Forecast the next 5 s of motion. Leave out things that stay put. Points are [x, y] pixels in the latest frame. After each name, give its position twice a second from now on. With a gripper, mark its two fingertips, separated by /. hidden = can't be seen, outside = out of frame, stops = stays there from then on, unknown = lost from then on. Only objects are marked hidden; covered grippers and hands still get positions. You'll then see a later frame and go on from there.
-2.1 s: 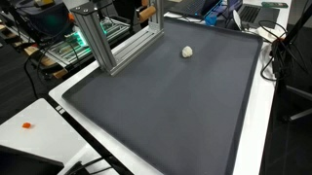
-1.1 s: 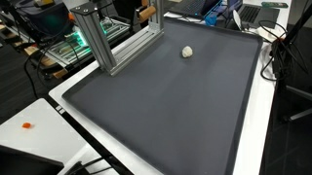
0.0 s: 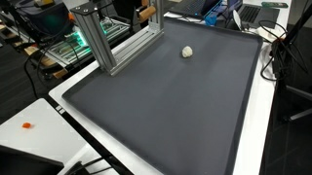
wooden dough roller: [146, 10] [146, 10] [146, 10] [146, 10] [146, 10] [147, 10] [149, 9] [155, 5] [168, 6] [182, 11] [185, 23]

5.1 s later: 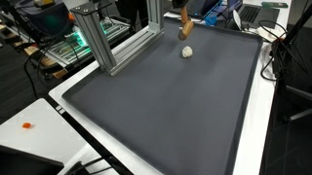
wooden dough roller: [185, 24] [186, 33] [186, 38] [188, 41] [191, 44] [191, 45] [187, 44] [183, 44] [181, 44] [185, 44] [190, 43]
black robot gripper: [181, 7]/[185, 5] [181, 17]/[185, 14] [182, 23]/[185, 20] [185, 26]/[188, 23] [187, 29]/[191, 26] [187, 30]/[191, 27] [184, 30]/[187, 27] [181, 30]/[184, 26] [179, 30]/[183, 27] [182, 29]/[186, 26] [188, 27]/[191, 24]

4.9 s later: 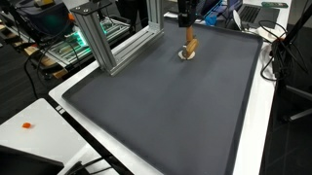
wooden dough roller: [191, 43] [190, 44] [193, 46] [185, 45] [177, 44] [188, 41] [188, 43] [191, 44] [192, 45] [188, 44] [184, 43]
black robot gripper: [188, 27]/[191, 23] [187, 30]/[190, 27] [189, 32]/[193, 28] [183, 31]/[186, 27] [176, 30]/[179, 27] [185, 25]/[189, 22] [185, 29]/[189, 25] [189, 30]/[192, 27] [190, 31]/[193, 27] [186, 30]/[189, 26] [182, 29]/[186, 26]

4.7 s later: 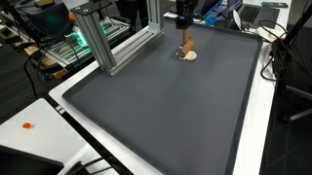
wooden dough roller: [186, 43] [183, 43] [181, 43] [179, 42] [183, 36] [188, 31] [188, 23] [176, 10] [164, 3] [157, 2] [154, 4]
black robot gripper: [184, 29]/[188, 26] [181, 29]/[185, 25] [179, 29]/[182, 25] [178, 27]/[182, 24] [182, 19]/[186, 16] [186, 10]/[190, 8] [189, 4]/[194, 2] outside outside outside outside

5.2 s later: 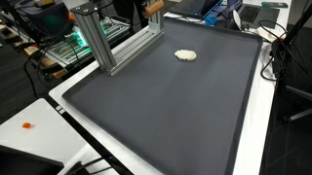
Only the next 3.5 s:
wooden dough roller: [153, 5] [149, 6] [146, 6] [144, 8] stops

